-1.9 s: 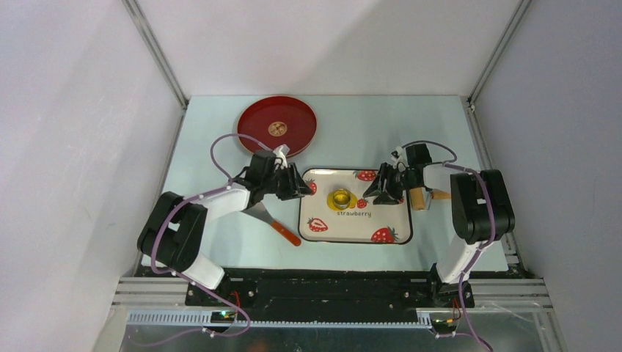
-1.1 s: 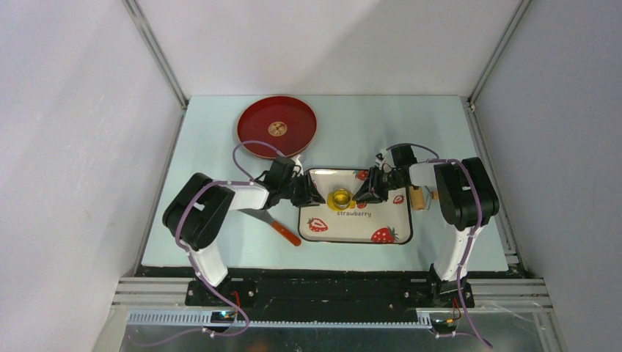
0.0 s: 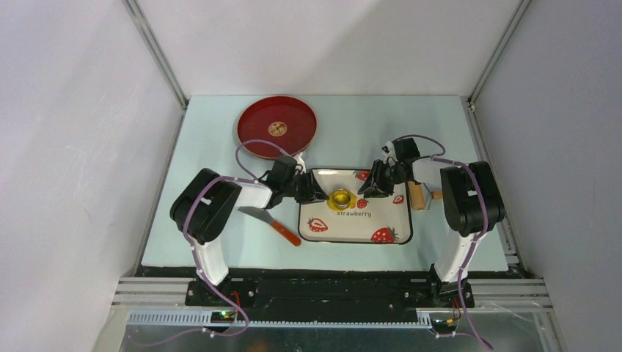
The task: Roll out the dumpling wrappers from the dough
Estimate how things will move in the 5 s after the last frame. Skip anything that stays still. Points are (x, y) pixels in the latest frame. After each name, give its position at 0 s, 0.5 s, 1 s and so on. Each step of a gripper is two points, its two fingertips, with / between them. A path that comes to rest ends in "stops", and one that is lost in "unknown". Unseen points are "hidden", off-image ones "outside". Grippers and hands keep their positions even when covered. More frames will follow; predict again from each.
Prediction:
robot's right gripper: (359, 192)/(364, 195) (356, 197)/(359, 200) (355, 203)/(358, 205) (354, 201)/(356, 203) (353, 199)/(353, 199) (355, 197)/(355, 197) (357, 190)/(361, 194) (352, 199)/(355, 202) (351, 201)/(353, 202) (354, 200)/(354, 200) (359, 195)/(359, 195)

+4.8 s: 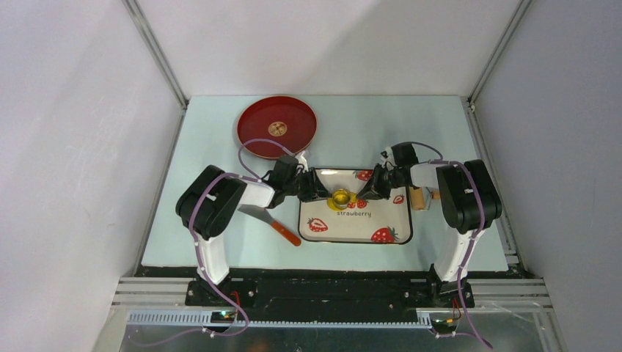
robot's left gripper: (327, 198)/(331, 196) (327, 197)/(331, 196) (328, 197)/(332, 196) (328, 197)/(332, 196) (327, 197)/(332, 196) (320, 196)/(327, 194) (309, 192)/(320, 189) (303, 188)/(315, 186) (297, 190)/(310, 188) stops
robot's right gripper: (358, 196)/(358, 196) (357, 185)/(363, 190) (357, 195)/(361, 198) (354, 196)/(357, 199) (354, 196)/(354, 196) (357, 193)/(357, 193) (357, 178)/(357, 178) (342, 174)/(342, 174) (323, 170)/(327, 171) (336, 176)/(351, 178) (334, 184)/(349, 185)

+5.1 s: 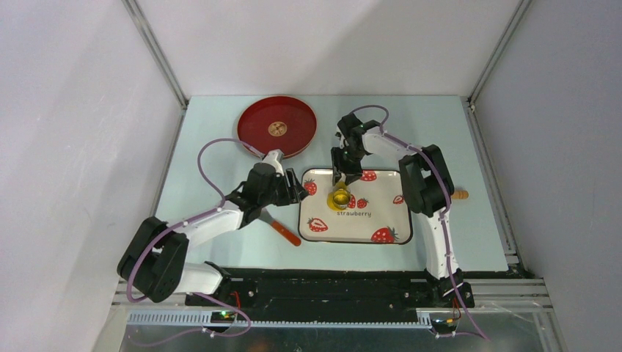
yellow dough trimming strip: (337, 196) (336, 197) (332, 198) (325, 202) (326, 218) (350, 209) (381, 182) (385, 174) (389, 176) stops
robot's left gripper: (295, 194)/(308, 193) (294, 196)/(307, 195) (293, 197)/(306, 195) (280, 196)/(294, 193) (277, 193)/(291, 191) (279, 198)/(293, 195) (280, 199)/(293, 197) (281, 200)/(294, 198) (285, 198)/(298, 195) (315, 189)/(326, 189) (332, 198)/(338, 198)
robot's right gripper: (335, 184)/(346, 185) (337, 182)/(338, 182) (319, 186)/(319, 186) (308, 199)/(308, 199) (317, 209)/(317, 209) (344, 191)/(345, 191) (384, 159)/(385, 159) (386, 172)/(392, 173) (382, 179)/(404, 181) (373, 176)/(395, 180) (373, 183)/(394, 189)

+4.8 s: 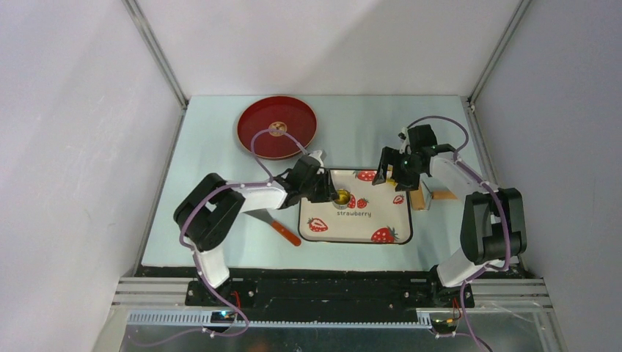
metal ring cutter: (341, 198) (341, 198) (341, 198) (342, 197) (328, 194) (285, 188) (246, 184) (236, 183) stops
robot's left gripper: (331, 197)/(338, 196) (332, 198)/(339, 197) (335, 196)/(337, 196) (335, 196)/(335, 196) (336, 188)/(336, 188) (281, 181)/(281, 181) (236, 189)/(236, 189) (222, 191)/(231, 183) (237, 161)/(252, 154) (282, 141)/(295, 138) (303, 142)/(314, 138)
robot's right gripper: (374, 183)/(395, 189) (372, 182)/(393, 188) (371, 182)/(391, 188) (370, 183)/(390, 189) (368, 183)/(388, 189) (360, 180)/(380, 185) (331, 150)/(350, 153) (319, 139)/(335, 144) (311, 137)/(326, 144) (317, 143)/(331, 152) (330, 139)/(344, 148)

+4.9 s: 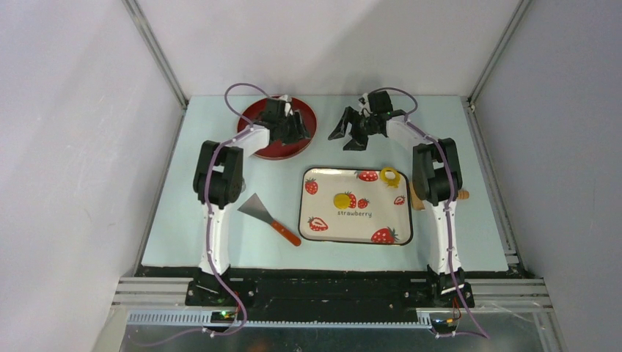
round red plate: (277, 127) (291, 132) (296, 134) (297, 135) (311, 135) (327, 137) (341, 138) (349, 139) stops
robot's left gripper: (300, 141)/(311, 137) (330, 147)/(339, 144) (308, 143)/(322, 142) (274, 167)/(291, 166) (275, 213)/(290, 212) (270, 219)/(286, 214) (268, 229)/(285, 223) (275, 222)/(285, 218) (277, 218)/(281, 218) (258, 230)/(274, 229) (269, 229)/(274, 229)
robot's right gripper: (330, 139)/(343, 148) (336, 137)/(349, 147) (338, 138)/(352, 147) (328, 142)/(338, 145) (348, 144)/(349, 144) (367, 151)/(368, 151) (382, 155)/(388, 158) (385, 154)/(400, 162) (390, 160)/(405, 169) (379, 172)/(394, 180) (380, 175)/(396, 184)

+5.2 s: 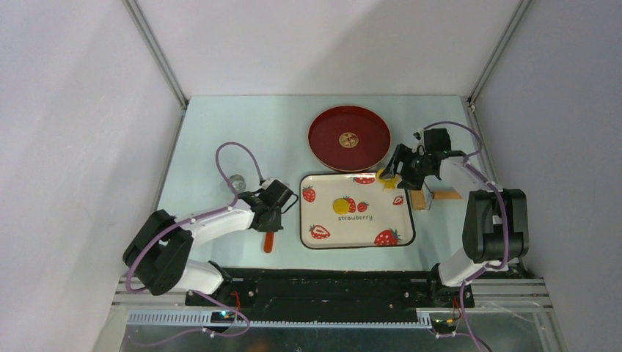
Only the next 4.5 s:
orange-handled metal scraper: (272, 218) (264, 211) (268, 203) (295, 231) (305, 231) (305, 231) (303, 231) (307, 228) stops
robot's left gripper: (272, 228)/(272, 228) (263, 219)/(264, 219) (269, 217)/(270, 217) (288, 243)/(288, 244) (299, 244)/(299, 245) (298, 246)/(298, 246) (294, 245)/(294, 246) stops
robot's right gripper: (381, 176)/(397, 185) (381, 180)/(397, 189) (388, 184)/(404, 193) (385, 188)/(403, 197) (391, 196)/(411, 203) (392, 201)/(412, 208) (394, 202)/(408, 207) stops

